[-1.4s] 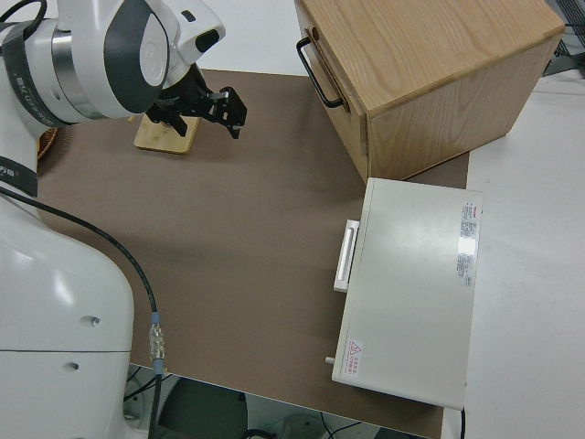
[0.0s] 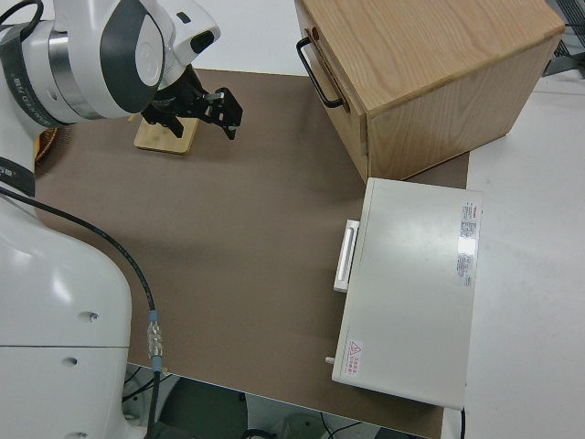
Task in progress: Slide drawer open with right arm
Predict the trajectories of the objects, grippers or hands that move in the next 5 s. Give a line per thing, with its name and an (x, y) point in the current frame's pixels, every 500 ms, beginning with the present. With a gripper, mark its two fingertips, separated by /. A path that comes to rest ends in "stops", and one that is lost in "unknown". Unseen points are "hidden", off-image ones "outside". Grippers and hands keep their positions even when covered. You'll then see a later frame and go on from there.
wooden drawer with black handle: (388, 55) (388, 55) (388, 55) (388, 55) (388, 55) (388, 55) (388, 55) (388, 55) (388, 55) (380, 59) (362, 66)
black two-finger gripper: (231, 138)/(179, 136) (231, 125)/(188, 135) (230, 112)/(196, 134) (229, 97)/(207, 129) (228, 79)/(221, 117) (247, 70)/(247, 107) (273, 64)/(276, 99) (296, 61)/(300, 90) (310, 63)/(313, 80) (309, 68)/(311, 78) (290, 77)/(293, 86)

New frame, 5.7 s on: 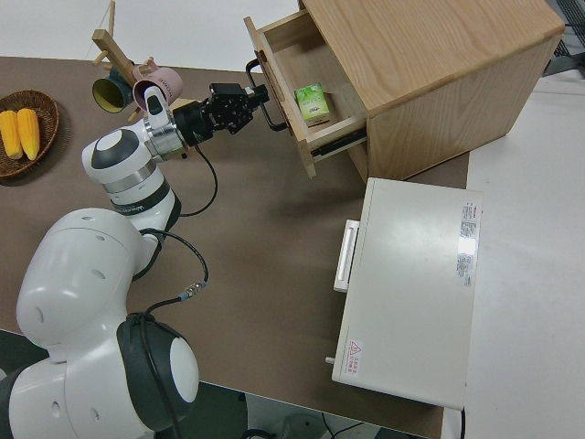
wooden drawer with black handle: (338, 77) (308, 89) (288, 98) (279, 103) (276, 105) stops
small green box: (312, 104) (280, 118) (260, 127) (251, 131) (248, 134) (245, 136) stops
black two-finger gripper: (265, 89)/(268, 97) (234, 102)/(236, 111) (213, 112)/(215, 120) (202, 114)/(205, 126) (195, 113)/(202, 131) (188, 112)/(199, 136) (173, 112)/(186, 139) (155, 113)/(169, 142) (148, 123)/(148, 149) (161, 125)/(143, 141) (177, 125)/(140, 131)

